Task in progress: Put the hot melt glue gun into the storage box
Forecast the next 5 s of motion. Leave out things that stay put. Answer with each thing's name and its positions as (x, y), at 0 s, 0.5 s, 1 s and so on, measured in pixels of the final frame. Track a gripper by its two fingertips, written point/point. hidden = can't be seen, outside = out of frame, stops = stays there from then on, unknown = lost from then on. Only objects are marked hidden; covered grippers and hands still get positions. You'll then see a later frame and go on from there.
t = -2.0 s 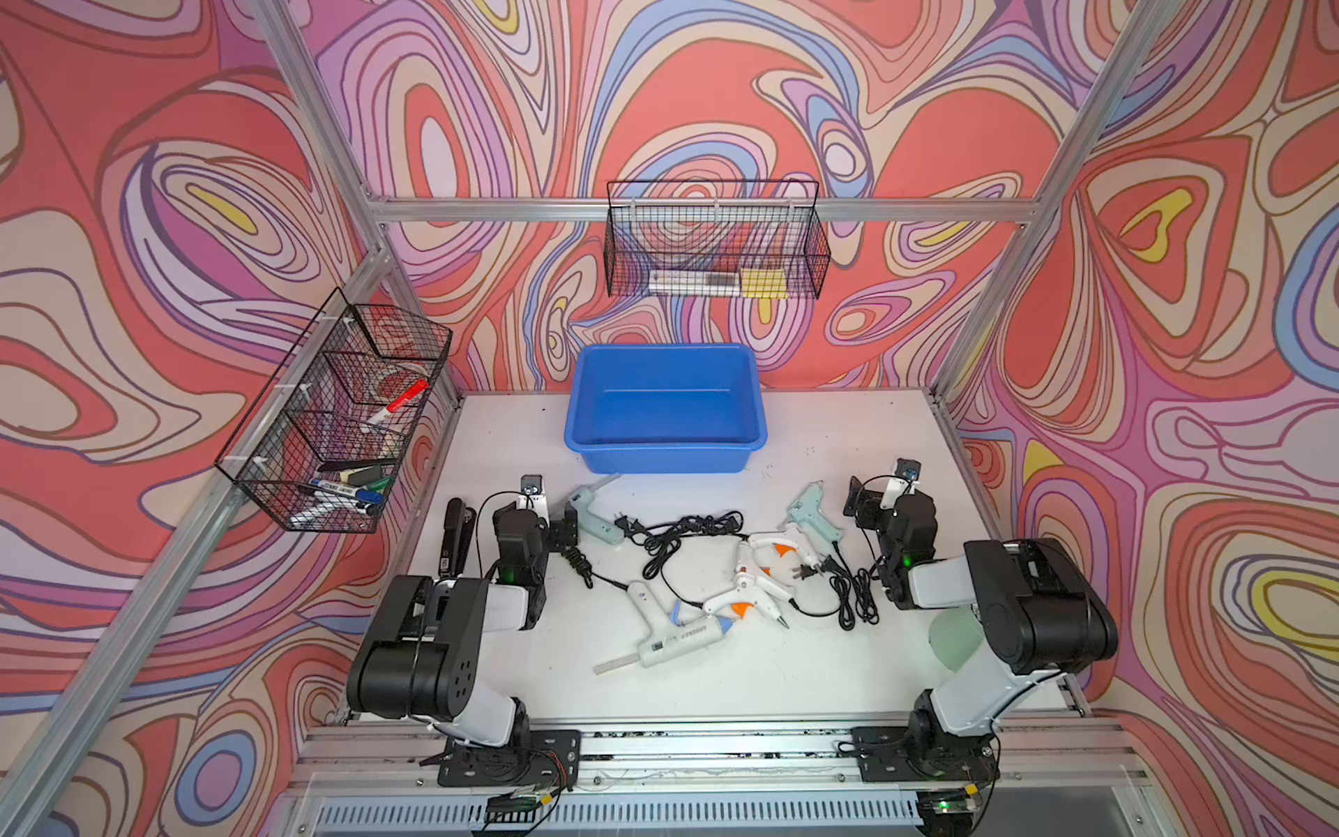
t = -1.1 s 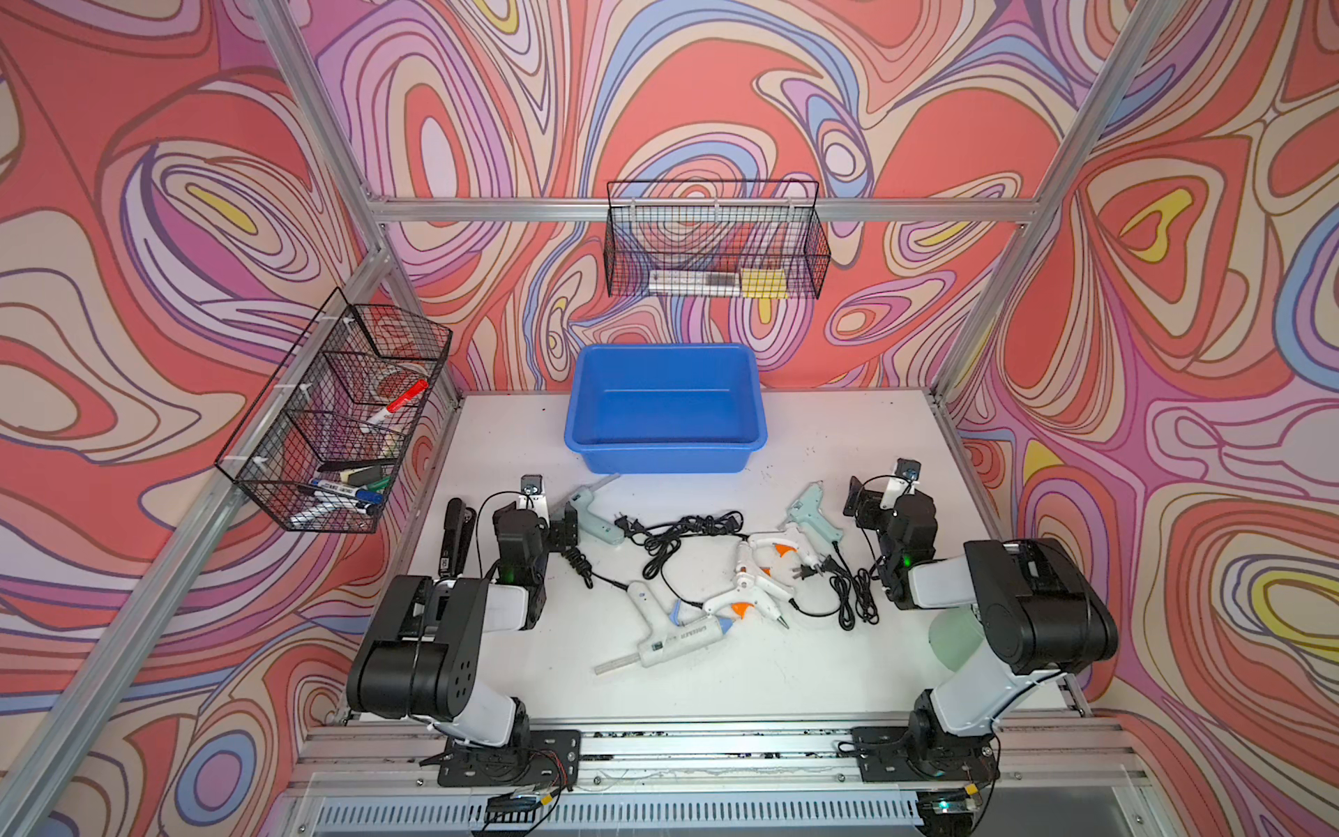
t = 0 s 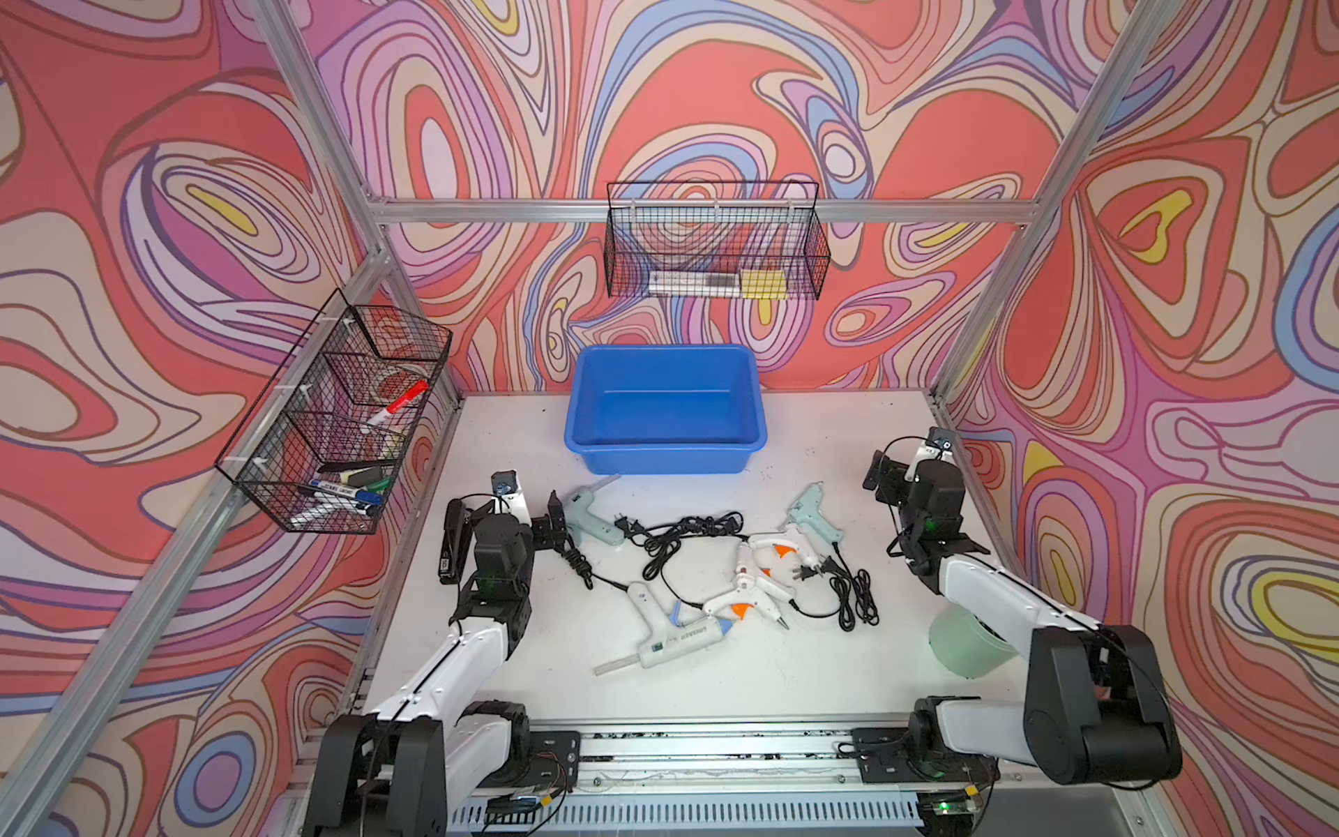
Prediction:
small mint glue gun: (812, 513) (812, 513) (812, 513) (814, 507) (816, 502) (818, 497) (818, 493) (816, 488) (815, 484) (809, 465) (788, 425)
robot's left gripper: (498, 498)/(553, 493) (508, 521)/(559, 505) (539, 548)/(583, 527) (544, 550)/(588, 529) (544, 549)/(588, 527) (545, 539)/(587, 517) (544, 535)/(587, 513) (540, 536)/(583, 514) (536, 539)/(580, 516) (557, 513)/(599, 493) (656, 460)/(696, 447)
robot's right gripper: (878, 454)/(931, 468) (835, 482)/(886, 490) (818, 531)/(857, 536) (819, 529)/(855, 532) (818, 527)/(837, 528) (818, 513)/(835, 513) (816, 513)/(833, 514) (809, 503)/(834, 503) (810, 490)/(821, 490) (819, 460)/(833, 460) (784, 440)/(797, 436)

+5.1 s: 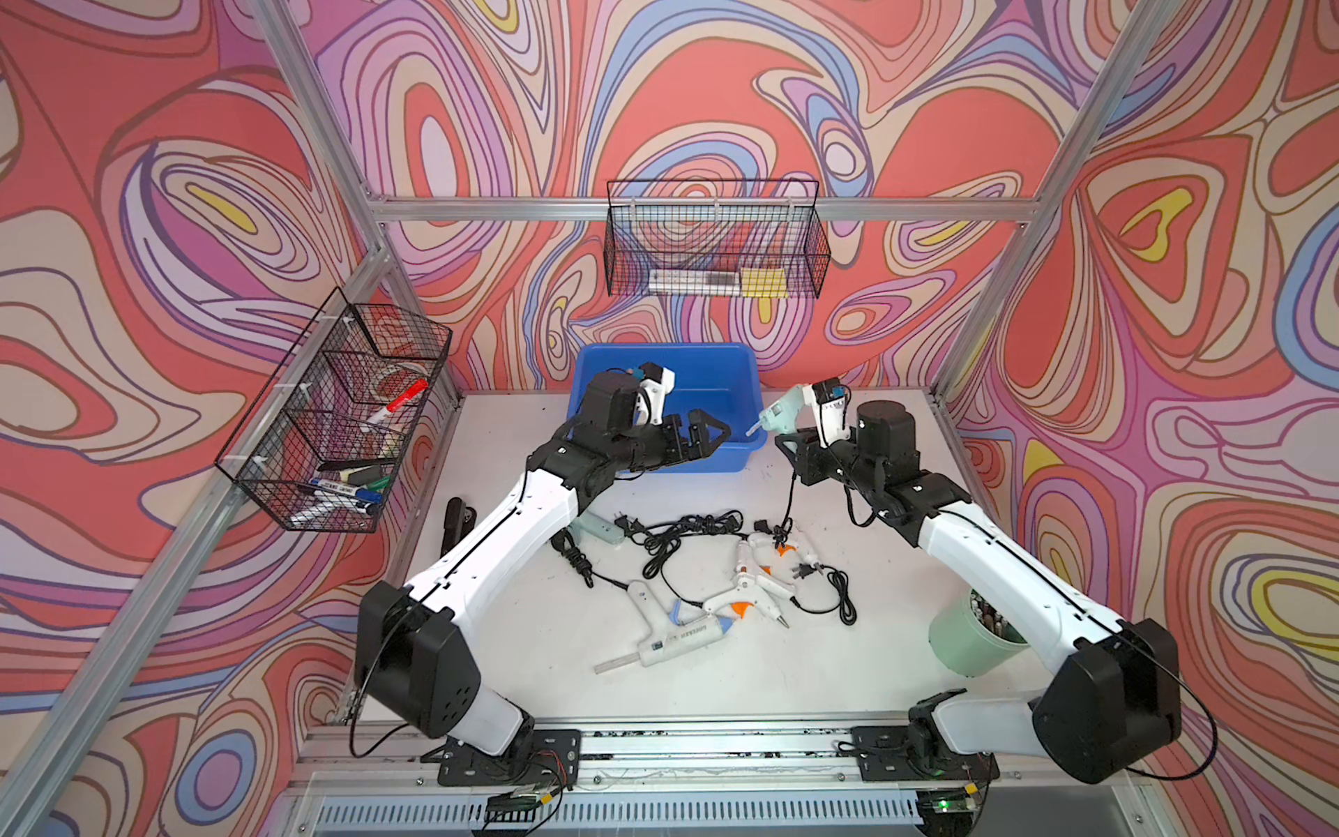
small mint glue gun: (783, 414) (778, 410) (770, 410) (765, 405) (733, 369) (662, 307) (618, 316) (620, 363) (632, 395) (643, 406) (641, 420)
robot's left gripper: (689, 444)/(728, 432) (745, 431)/(778, 422) (755, 431)/(773, 426) (759, 432)/(769, 429) (727, 375)/(736, 369) (655, 316)/(661, 308) (604, 301)/(609, 292) (615, 373)/(620, 364) (627, 401)/(633, 394) (636, 408)/(644, 402) (628, 426)/(646, 413)
robot's right gripper: (779, 440)/(791, 435) (767, 441)/(779, 435) (758, 446)/(770, 439) (758, 447)/(773, 439) (775, 440)/(825, 418) (802, 444)/(858, 432) (804, 446)/(860, 437) (800, 465)/(854, 459) (808, 512)/(858, 515) (809, 545)/(855, 552) (808, 550)/(854, 557)

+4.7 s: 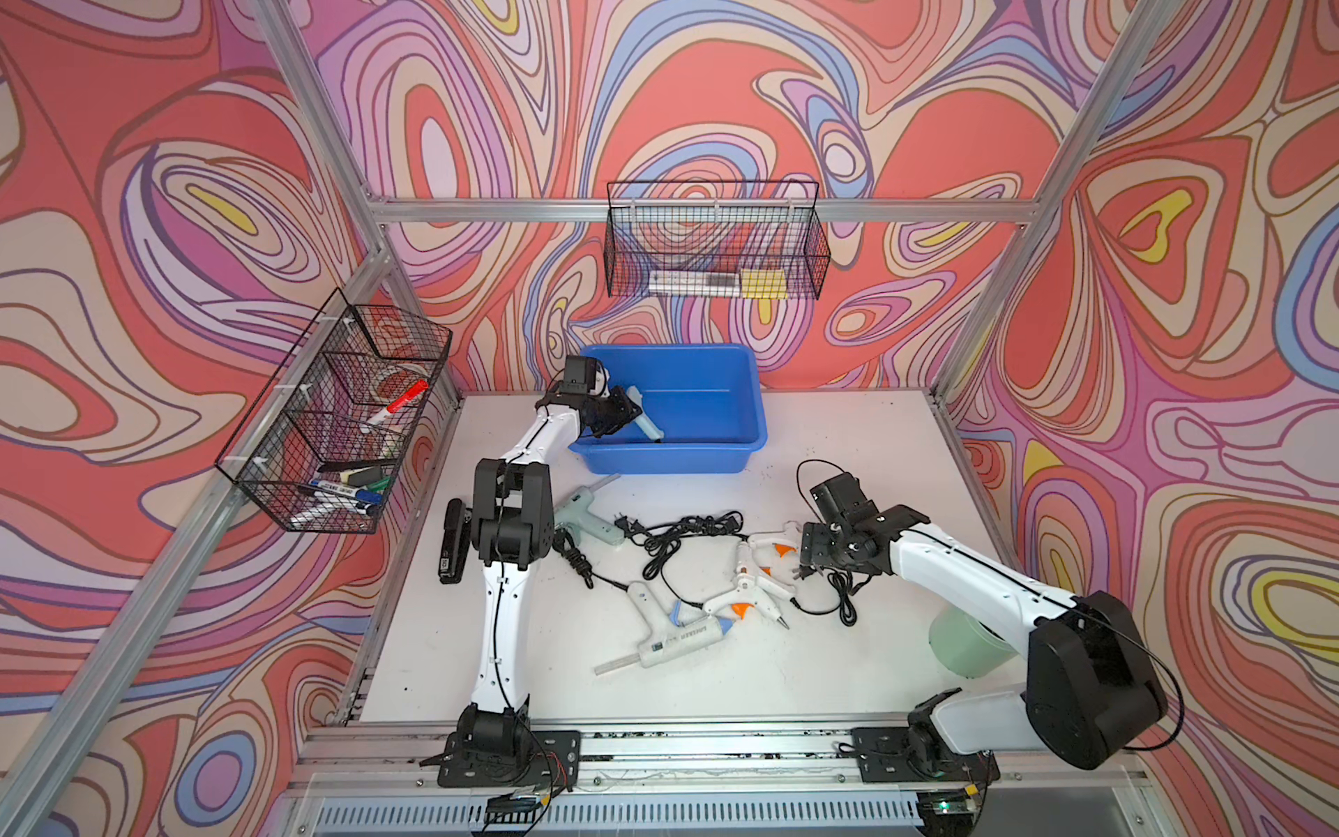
small white glue gun with orange trigger: (785, 546) (785, 546) (785, 546) (785, 545) (783, 534) (787, 497) (779, 460) (762, 445) (754, 442) (753, 442) (726, 370)
robot's left gripper: (634, 416)/(643, 409) (624, 428)/(649, 409) (597, 394)/(634, 372) (595, 413)/(631, 388) (599, 401)/(634, 377) (638, 403)/(674, 391) (704, 418)/(737, 419) (730, 442)/(757, 449) (736, 464)/(748, 466) (741, 463)/(747, 465) (711, 396)/(719, 394)
robot's right gripper: (809, 548)/(855, 555) (807, 555)/(852, 560) (788, 556)/(827, 557) (789, 560)/(820, 558) (793, 554)/(808, 552) (800, 515)/(817, 512) (800, 474)/(816, 468) (776, 466)/(791, 456) (768, 461)/(783, 451) (766, 463)/(785, 449) (781, 458)/(837, 431)

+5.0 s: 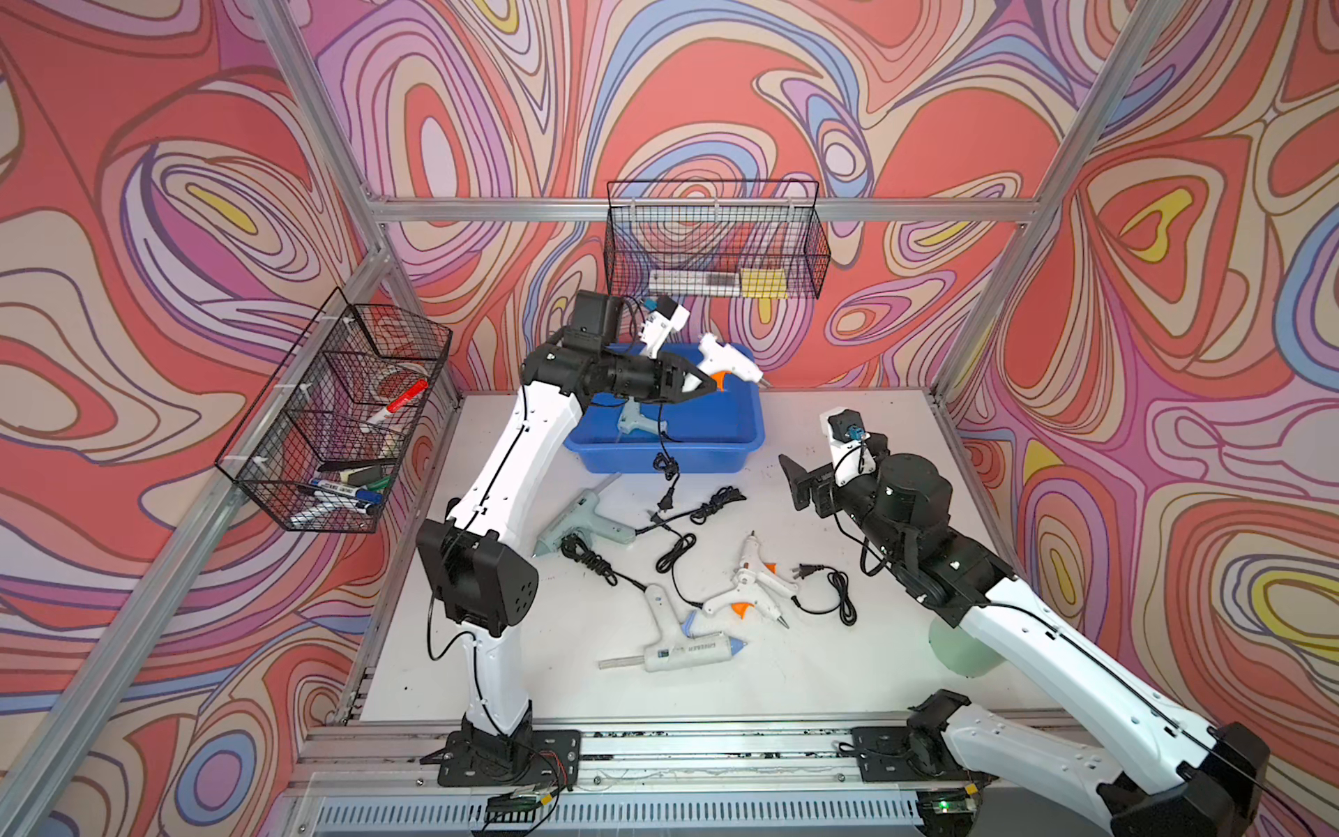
small white glue gun with orange trigger: (724, 364) (668, 291) (606, 239) (552, 239) (558, 285) (580, 333) (619, 380) (630, 409) (633, 419) stops
robot's left gripper: (707, 388)/(715, 387) (660, 304)/(667, 301) (608, 273)/(614, 270) (559, 263)/(566, 258) (560, 316)/(568, 308) (591, 351)/(599, 343) (627, 400)/(634, 393) (637, 424)/(644, 417) (624, 440)/(653, 419) (595, 410)/(634, 387) (583, 424)/(624, 401)
robot's right gripper: (783, 457)/(840, 432) (794, 458)/(852, 438) (787, 461)/(844, 441) (781, 464)/(837, 444) (780, 465)/(836, 445) (786, 464)/(842, 446) (783, 492)/(838, 485) (781, 556)/(831, 556) (777, 588)/(807, 586) (773, 585)/(803, 582) (765, 571)/(798, 566)

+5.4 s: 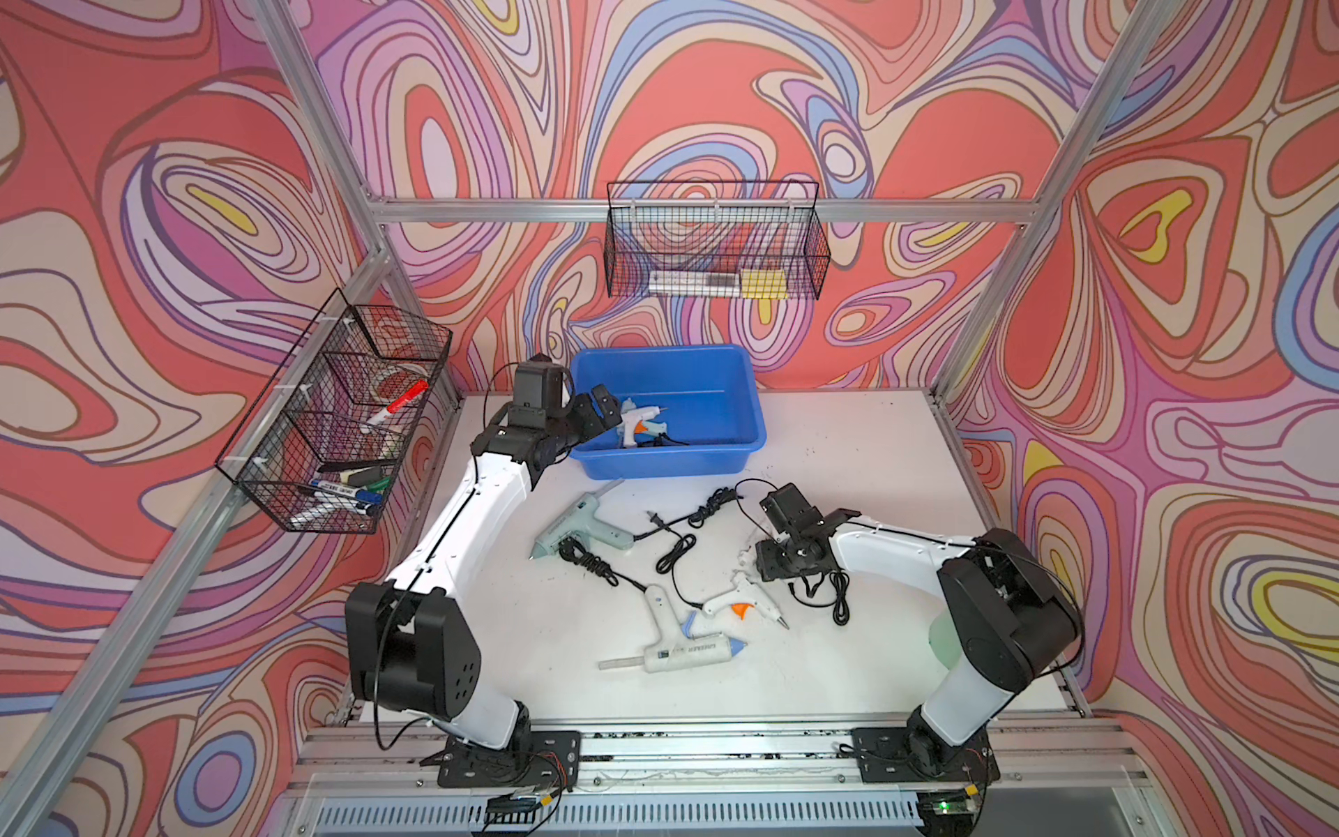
small white glue gun with orange trigger: (759, 561) (763, 558) (767, 537) (764, 508) (761, 496) (759, 495) (763, 477) (757, 441) (706, 373) (665, 333) (670, 361)
robot's left gripper: (575, 426)/(618, 403) (590, 441)/(634, 419) (612, 452)/(656, 433) (688, 476)/(730, 466) (733, 483)/(760, 473) (754, 482)/(764, 478) (759, 476)/(768, 472) (753, 434)/(760, 428) (697, 346)/(700, 337) (644, 325)/(646, 316) (652, 376)/(655, 368)
robot's right gripper: (760, 566)/(787, 562) (764, 569)/(782, 567) (768, 565)/(777, 564) (760, 514)/(770, 512) (754, 512)/(763, 509) (753, 512)/(762, 509) (756, 507)/(770, 503) (766, 490)/(817, 479) (802, 477)/(858, 476) (796, 480)/(851, 479) (794, 484)/(849, 485)

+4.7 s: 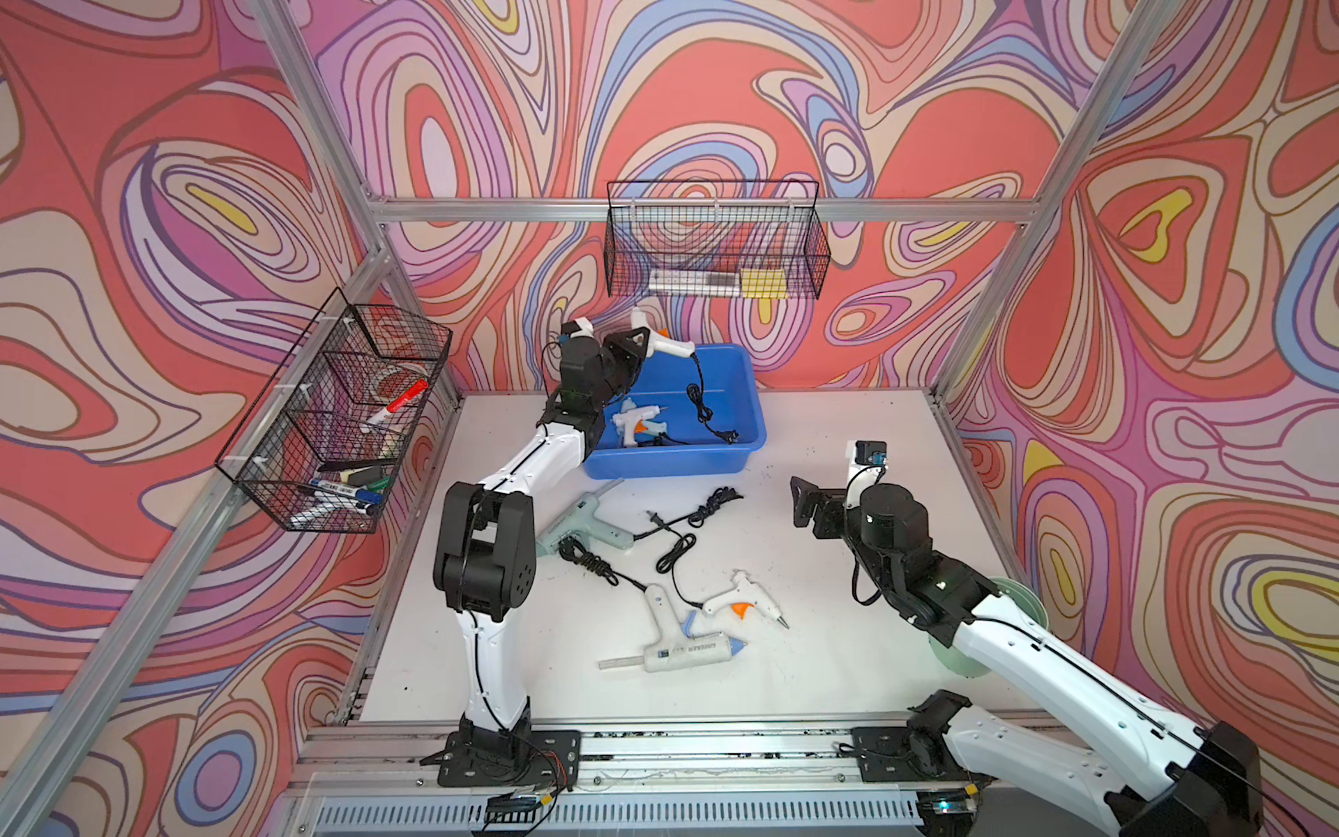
small white glue gun with orange trigger: (657, 339) (678, 376) (698, 411) (701, 426) stops
small white glue gun with orange trigger: (747, 598) (747, 598) (747, 598) (747, 598) (747, 598) (745, 597) (745, 589) (749, 572) (745, 546) (740, 541) (735, 538)
robot's left gripper: (645, 339)/(647, 330) (667, 387)/(671, 379) (689, 406)/(695, 400) (677, 425)/(698, 410) (639, 408)/(677, 387) (625, 443)/(663, 419) (618, 430)/(657, 406) (647, 446)/(687, 432) (674, 497)/(710, 491) (698, 534)/(720, 530) (704, 546)/(722, 544)
robot's right gripper: (795, 480)/(850, 480) (793, 494)/(848, 496) (770, 545)/(809, 545) (765, 589)/(795, 589) (767, 608)/(797, 606) (760, 620)/(795, 614) (758, 605)/(780, 600) (764, 595)/(780, 592) (764, 564)/(780, 558) (757, 555)/(772, 548) (758, 556)/(773, 549)

